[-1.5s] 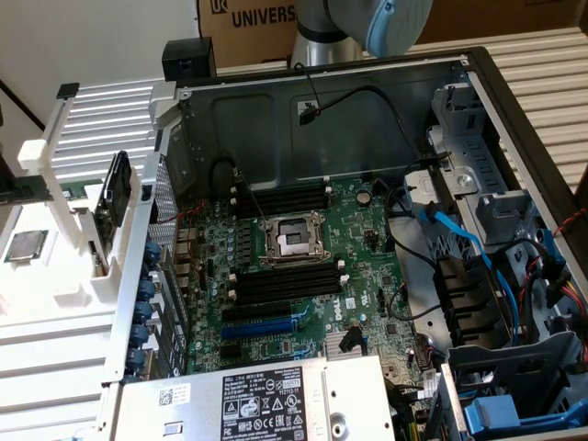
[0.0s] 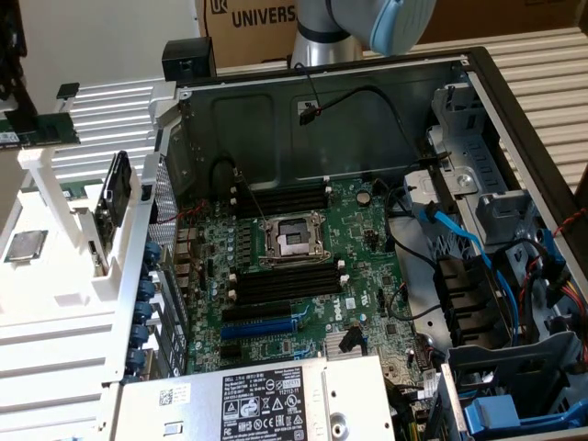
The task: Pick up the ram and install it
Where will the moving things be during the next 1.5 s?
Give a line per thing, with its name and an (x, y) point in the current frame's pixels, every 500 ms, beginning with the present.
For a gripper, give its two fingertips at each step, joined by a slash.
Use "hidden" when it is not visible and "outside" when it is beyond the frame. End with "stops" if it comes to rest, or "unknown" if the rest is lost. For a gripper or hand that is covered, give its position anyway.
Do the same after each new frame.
green RAM stick: (13, 133) (30, 123) (48, 115) (67, 110)
black robot gripper: (25, 132)/(28, 127) (44, 122)/(47, 117) (64, 114)/(67, 108) (85, 109)/(87, 103)

